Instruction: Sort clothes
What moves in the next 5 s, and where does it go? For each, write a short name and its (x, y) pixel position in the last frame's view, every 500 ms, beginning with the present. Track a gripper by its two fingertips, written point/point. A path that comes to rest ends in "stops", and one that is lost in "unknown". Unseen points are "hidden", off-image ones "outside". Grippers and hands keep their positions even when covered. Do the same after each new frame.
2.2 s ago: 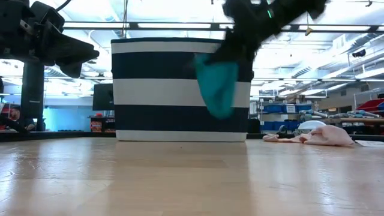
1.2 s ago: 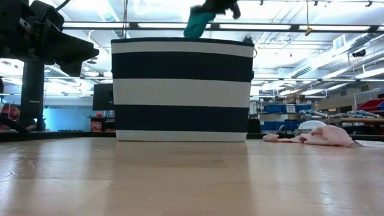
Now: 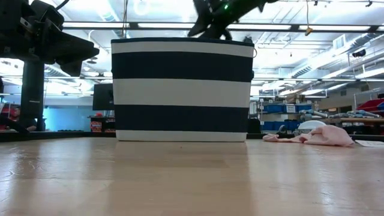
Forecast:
pink cloth with white tag: (319, 137) (319, 137) (319, 137) (319, 137) (319, 137) (317, 138) (315, 138) (314, 131) (306, 99) (282, 53) (252, 14)
robot's right gripper: (188, 36)/(195, 41) (222, 20)/(227, 26) (263, 53)/(269, 59) (292, 97)/(301, 101) (316, 130)/(326, 134) (320, 142)/(330, 145) (321, 144)/(323, 145) (317, 138)/(318, 138) (305, 80)/(305, 80) (281, 16)/(281, 16) outside

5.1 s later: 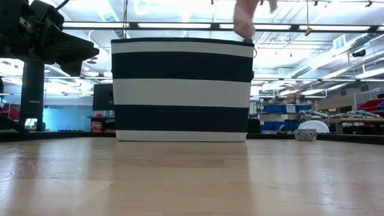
pink cloth with white tag: (246, 6) (222, 38) hidden hidden hidden hidden hidden hidden hidden hidden hidden
robot's right gripper: outside (217, 9)/(218, 9) (214, 64)/(214, 64) (214, 99)/(214, 99) (214, 104)/(214, 104) (213, 61)/(217, 62) (235, 17)/(239, 22) (295, 35)/(297, 41) (370, 83)/(368, 88) outside outside

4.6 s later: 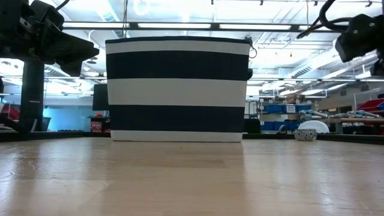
pink cloth: hidden hidden (382, 148) (375, 73) (305, 48) (235, 23) (179, 4) hidden hidden hidden hidden
robot's right gripper: outside outside outside (360, 68)/(360, 68) (291, 7)/(291, 7) outside outside (159, 15)/(159, 15) (156, 84)/(156, 84) (156, 112)/(157, 113) (159, 71)/(164, 75)

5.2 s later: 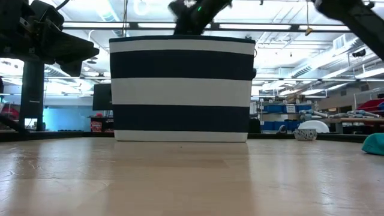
teal sock: (379, 145) (379, 145) (379, 145) (379, 145) (379, 145) (379, 147) (377, 144) (348, 120) (277, 65) (229, 26) hidden
robot's right gripper: (170, 48)/(174, 53) (210, 5)/(213, 10) outside/(263, 1) (326, 54)/(330, 57) (374, 106)/outside outside outside (337, 117)/(337, 118) (261, 33)/(261, 33) outside (205, 41)/(205, 41)

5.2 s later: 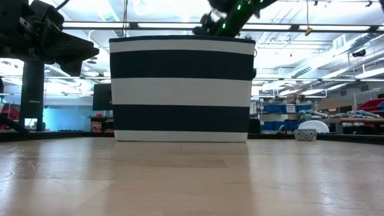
robot's right gripper: (201, 64)/(201, 64) (214, 112)/(214, 112) (210, 101)/(212, 102) (209, 52)/(214, 56) (226, 29)/(230, 34) (243, 21)/(246, 27) outside/(258, 7) (285, 22)/(282, 33) (297, 60)/(291, 68) (305, 73)/(298, 79) (308, 61)/(300, 67)

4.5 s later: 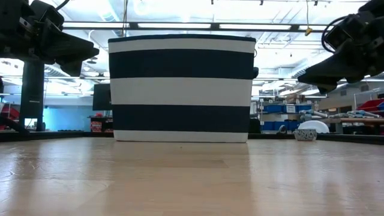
robot's right gripper: (305, 73)/(298, 79) (308, 61)/(300, 67) (313, 47)/(304, 54) (303, 59)/(297, 64) (294, 81)/(292, 83) (294, 86)/(291, 88) stops

